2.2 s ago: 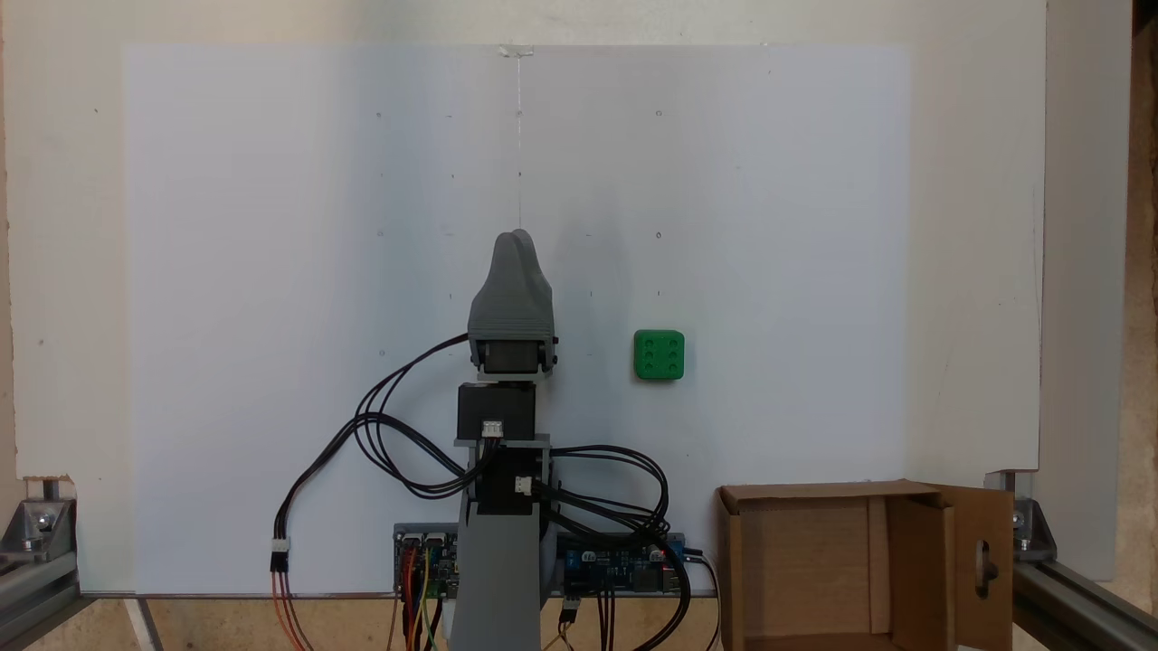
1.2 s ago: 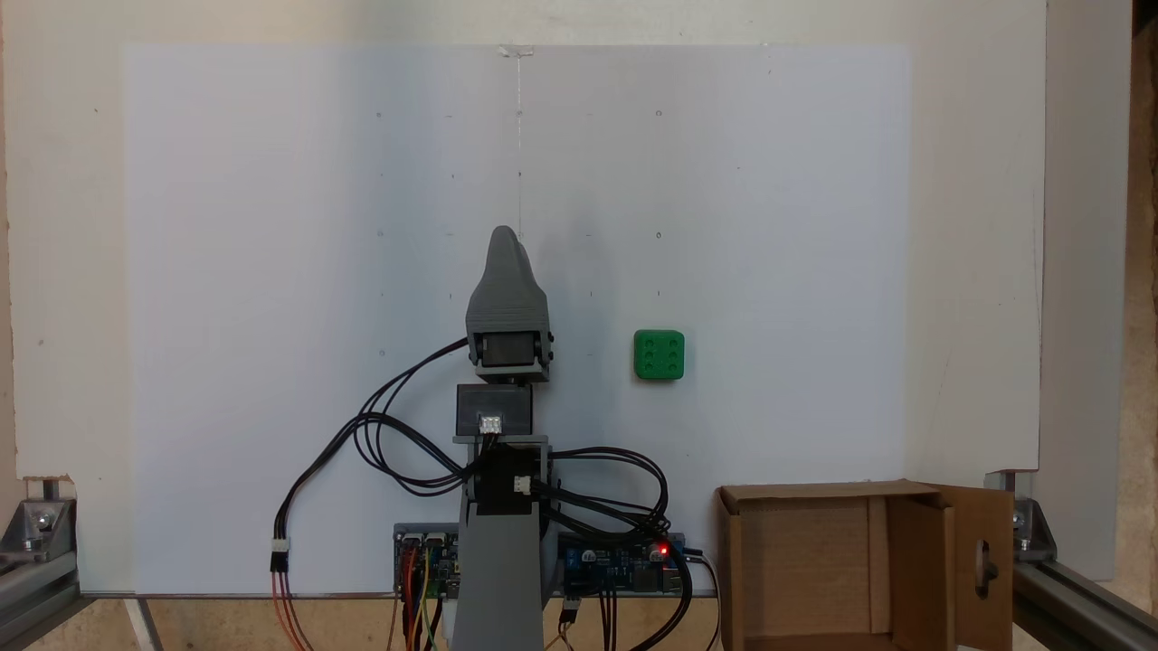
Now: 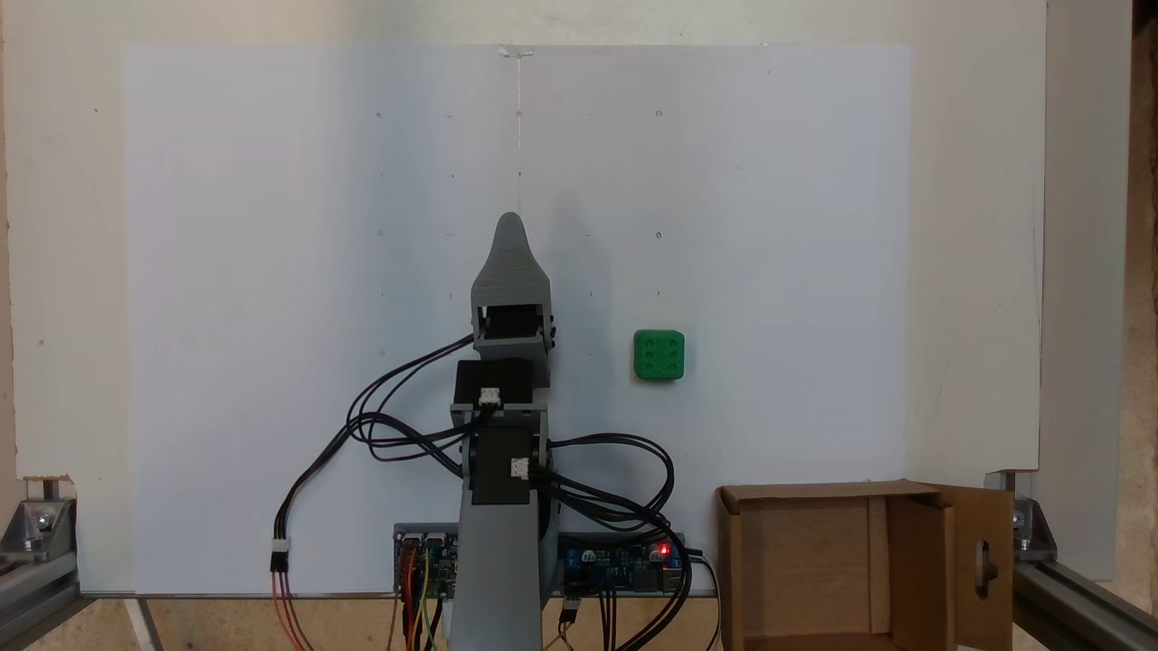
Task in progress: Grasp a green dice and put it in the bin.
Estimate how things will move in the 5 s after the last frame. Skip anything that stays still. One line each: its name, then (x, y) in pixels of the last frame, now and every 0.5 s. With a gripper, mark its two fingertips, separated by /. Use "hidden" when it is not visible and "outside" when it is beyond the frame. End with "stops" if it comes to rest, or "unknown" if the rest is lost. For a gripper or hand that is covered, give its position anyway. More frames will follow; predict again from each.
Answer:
gray robot gripper: (508, 213)/(514, 219) (543, 242)/(543, 260) (630, 263)/(618, 300) (683, 299)/(661, 344) (680, 333)/(663, 376) (667, 337)/(657, 384) (682, 320)/(668, 374) (672, 318)/(661, 374) (663, 311)/(655, 373) (675, 305)/(661, 371) (673, 307)/(661, 373)

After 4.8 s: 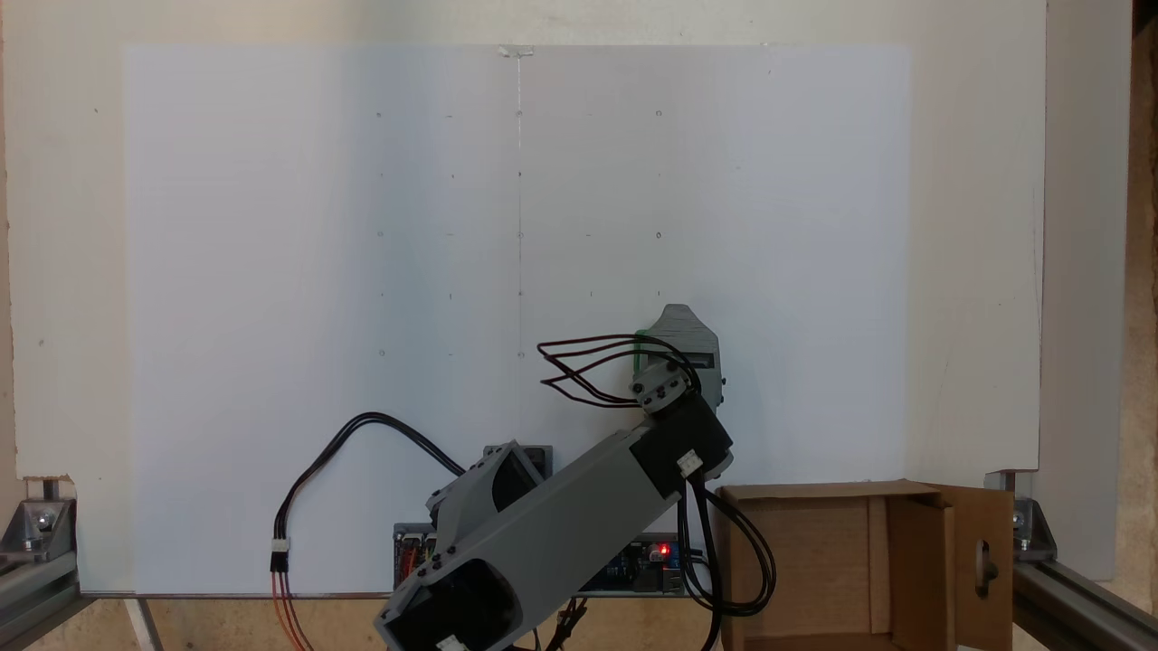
gray robot gripper: (677, 306)/(662, 373) (668, 309)/(659, 374) (659, 309)/(657, 376) (660, 304)/(657, 374) (666, 304)/(659, 376) (666, 306)/(660, 377) (666, 308)/(661, 377) (664, 309)/(661, 378) (659, 317)/(658, 378) (661, 317)/(658, 367) (671, 288)/(662, 338)

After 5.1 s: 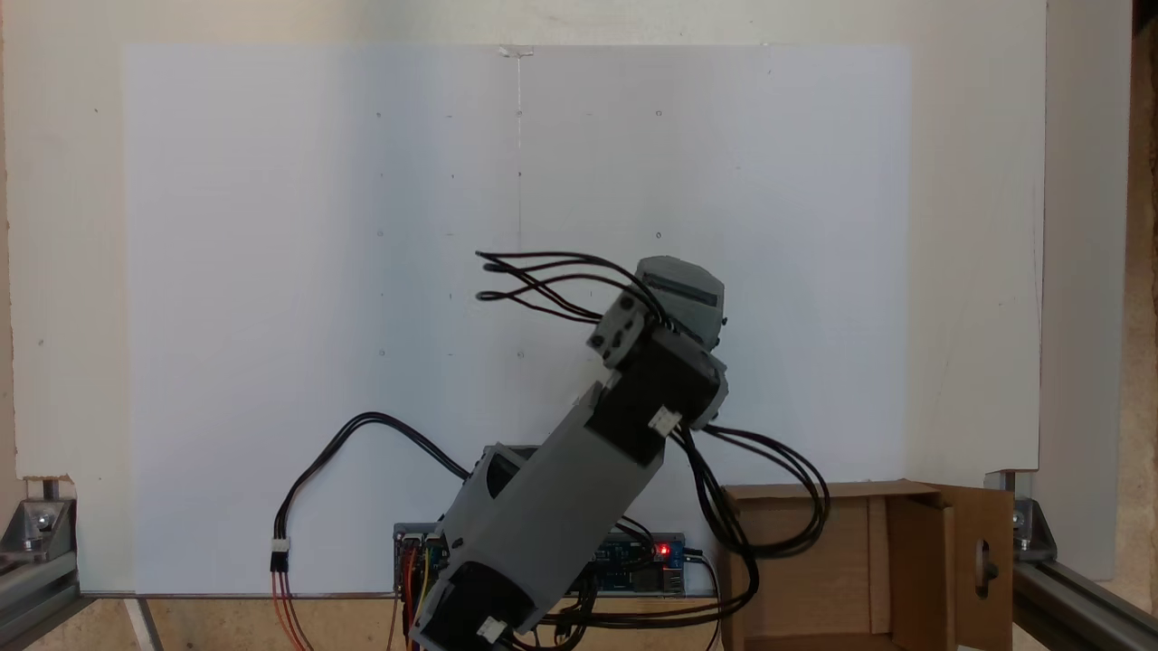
green dice: hidden (863, 483) (852, 573) hidden hidden (856, 577) stops
gray robot gripper: (673, 282)/(662, 333) (870, 459)/(856, 510) (863, 552)/(843, 600) (941, 516)/(888, 556) (1019, 481)/(934, 512) (688, 143)/(675, 166) (516, 156)/(519, 166) (484, 162)/(491, 168) (498, 196)/(510, 195) (496, 237)/(518, 221) (498, 242)/(519, 228)

